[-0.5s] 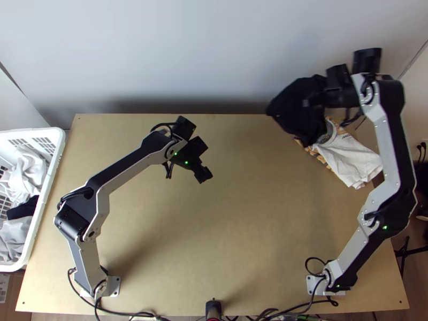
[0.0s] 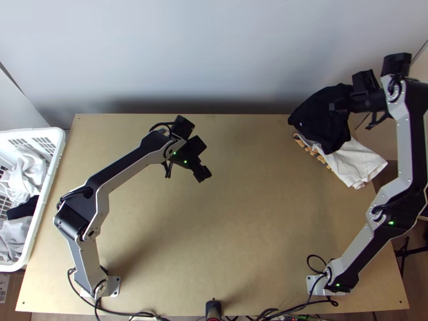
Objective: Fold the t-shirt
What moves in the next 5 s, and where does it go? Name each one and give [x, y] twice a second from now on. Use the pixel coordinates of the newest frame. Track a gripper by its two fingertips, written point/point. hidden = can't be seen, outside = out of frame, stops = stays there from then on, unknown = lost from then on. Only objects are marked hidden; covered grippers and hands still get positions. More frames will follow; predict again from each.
black t-shirt: [324, 117] [330, 121] [337, 124] [338, 130] [339, 136] [340, 142] [342, 146] [344, 150] stops
robot's left gripper: [199, 164]/[211, 179] [199, 164]/[211, 178] [200, 163]/[212, 178] [200, 161]/[212, 176] [200, 160]/[212, 175] [199, 159]/[211, 174] [200, 158]/[212, 173] [201, 157]/[213, 171] [203, 156]/[215, 171] [199, 155]/[211, 170] [195, 154]/[208, 168]
robot's right gripper: [328, 105]/[330, 105] [345, 111]/[347, 111] [345, 111]/[347, 111] [341, 120]/[342, 120] [346, 126]/[347, 126] [360, 139]/[361, 140] [362, 160]/[364, 161] [353, 167]/[367, 175] [368, 132]/[389, 139] [328, 135]/[344, 142] [313, 146]/[325, 156]

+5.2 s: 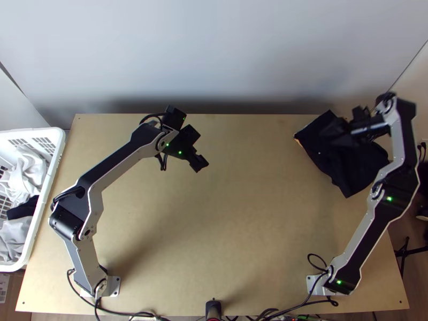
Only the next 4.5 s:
robot's left gripper: [195, 153]/[208, 167] [196, 152]/[209, 167] [188, 152]/[201, 168] [155, 127]/[174, 143] [92, 142]/[120, 152] [87, 169]/[114, 176] [85, 182]/[111, 186] [90, 188]/[115, 192] [91, 197]/[114, 197] [87, 200]/[110, 198]
robot's right gripper: [316, 133]/[329, 142] [305, 118]/[318, 123] [310, 115]/[324, 122] [352, 83]/[377, 84] [346, 120]/[380, 118] [330, 151]/[359, 152] [320, 176]/[349, 174] [318, 189]/[347, 188] [316, 197]/[344, 196] [316, 197]/[344, 197]

